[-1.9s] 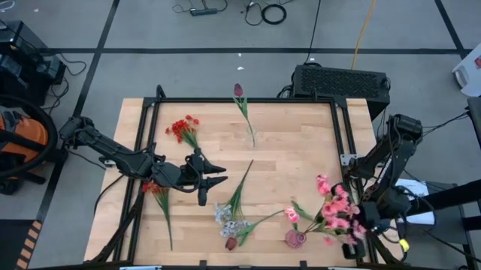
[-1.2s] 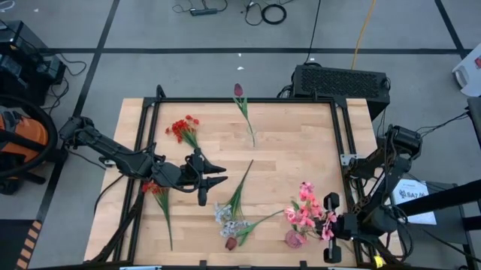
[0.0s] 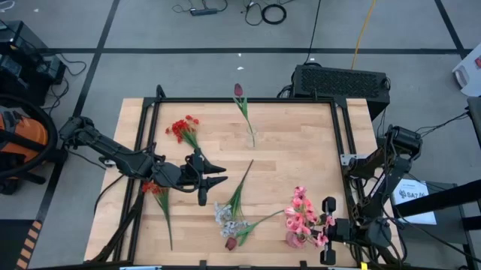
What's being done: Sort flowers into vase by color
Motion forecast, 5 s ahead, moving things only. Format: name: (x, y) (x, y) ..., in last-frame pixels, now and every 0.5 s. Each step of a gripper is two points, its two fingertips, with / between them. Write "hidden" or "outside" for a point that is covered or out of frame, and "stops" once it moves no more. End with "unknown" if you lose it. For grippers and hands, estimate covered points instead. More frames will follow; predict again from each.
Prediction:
robot's left gripper: (227, 170)/(228, 177) (227, 170)/(228, 177) (227, 170)/(228, 177) (227, 170)/(228, 177) (226, 170)/(227, 178) (226, 167)/(228, 174) (228, 153)/(231, 158) (220, 148)/(224, 152) (201, 140)/(207, 139) (198, 140)/(203, 137) (189, 139)/(195, 137)
robot's right gripper: (300, 226)/(300, 222) (308, 222)/(308, 213) (308, 233)/(305, 221) (312, 234)/(309, 226) (318, 218)/(317, 213) (322, 190)/(322, 190) (308, 174)/(308, 174) (290, 163)/(290, 163) (290, 152)/(290, 152) stops

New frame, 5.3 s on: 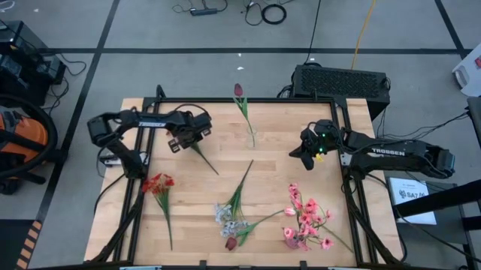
red flower bunch: (190, 140) (190, 126) (190, 113) (190, 100) (216, 98) (238, 98) (247, 103) (250, 106) (251, 110) stops
robot's left gripper: (190, 144)/(195, 141) (191, 145)/(196, 143) (195, 139)/(196, 139) (196, 104)/(196, 104) (229, 108)/(229, 108) (244, 104)/(244, 104) (251, 109)/(252, 110) (252, 114)/(254, 116) (252, 119)/(253, 121) (251, 122)/(253, 124) (250, 121)/(254, 128)

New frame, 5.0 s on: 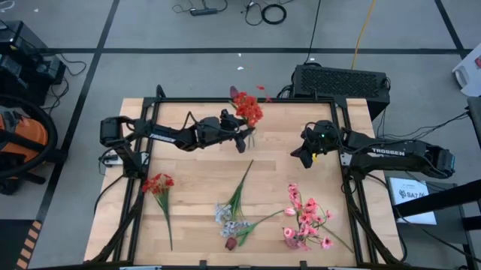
robot's left gripper: (250, 121)/(254, 128) (242, 123)/(247, 132) (234, 141)/(238, 150) (233, 146)/(237, 155) (233, 145)/(237, 154) (231, 148)/(236, 157) (223, 155)/(226, 165) (213, 163)/(216, 173) stops
robot's right gripper: (290, 154)/(290, 154) (290, 154)/(290, 154) (290, 154)/(290, 154) (290, 154)/(290, 154) (290, 154)/(290, 154) (302, 155)/(302, 155) (316, 170)/(316, 170) (322, 191)/(322, 191) (321, 207)/(321, 207) (319, 218)/(322, 215) (314, 227)/(318, 222)

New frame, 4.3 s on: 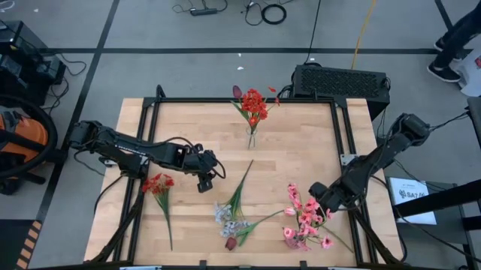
pink tulip: (313, 223) (314, 223) (315, 223) (317, 218) (317, 194) (316, 179) (323, 174) (334, 190) (340, 199) (347, 209) (328, 214)
robot's left gripper: (212, 165)/(215, 175) (212, 165)/(215, 175) (212, 165)/(215, 175) (212, 165)/(215, 175) (213, 169)/(216, 179) (215, 177)/(218, 187) (220, 195)/(223, 205) (231, 214)/(235, 224) stops
robot's right gripper: (320, 214)/(321, 213) (316, 224)/(320, 220) (316, 224)/(319, 221) (319, 214)/(319, 214) (319, 195)/(319, 195) (316, 183)/(316, 183) (324, 179)/(324, 179) (333, 195)/(333, 195) (339, 213)/(339, 213) (333, 216)/(333, 216) (319, 211)/(319, 211)

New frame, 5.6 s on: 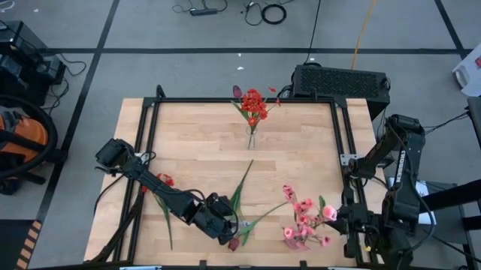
pink blossom spray: (303, 220) (303, 220) (303, 220) (300, 222) (299, 226) (299, 231) (305, 232) stops
pink tulip: (320, 217) (325, 214) (317, 219) (315, 223) (312, 227) (310, 232) (317, 234) (323, 235) (325, 231) (322, 222) (322, 218)
robot's left gripper: (233, 213)/(237, 224) (233, 213)/(237, 223) (234, 212)/(238, 222) (234, 212)/(238, 222) (234, 212)/(238, 222) (234, 212)/(238, 222) (234, 212)/(238, 222) (234, 212)/(238, 222) (234, 212)/(238, 222) (233, 204)/(239, 213) (230, 202)/(235, 212)
robot's right gripper: (318, 216)/(318, 216) (320, 214)/(320, 214) (314, 218)/(314, 218) (314, 217)/(314, 217) (307, 227)/(307, 227) (306, 232)/(306, 232) (306, 238)/(306, 234) (316, 234)/(316, 224) (323, 196)/(326, 190) (327, 174)/(328, 173) (317, 182)/(317, 182)

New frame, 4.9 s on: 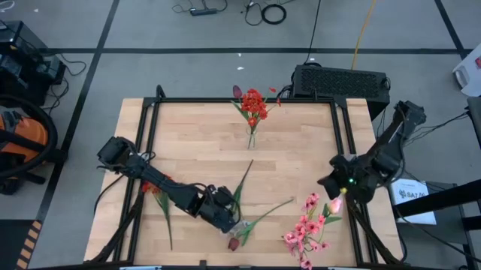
dark red tulip: (252, 227) (252, 227) (252, 227) (252, 227) (252, 227) (240, 215) (244, 189) (249, 176) (252, 169) (243, 170) (226, 175)
pale blue flower bunch: (234, 209) (234, 209) (234, 209) (234, 209) (234, 209) (224, 197) stops
robot's left gripper: (230, 203)/(235, 212) (247, 190)/(250, 201) (262, 201)/(263, 212) (260, 213)/(261, 224) (253, 218)/(254, 228) (240, 213)/(240, 213) (241, 190)/(241, 190) (253, 177)/(253, 177) (254, 169)/(254, 170) (244, 171)/(244, 171) (224, 176)/(225, 176)
robot's right gripper: (318, 181)/(318, 181) (314, 176)/(314, 176) (310, 174)/(310, 174) (309, 175)/(309, 175) (309, 175)/(309, 175) (308, 176)/(308, 176) (308, 175)/(308, 175) (307, 165)/(307, 165) (309, 140)/(309, 140) (310, 133)/(310, 133) (313, 136)/(313, 136)

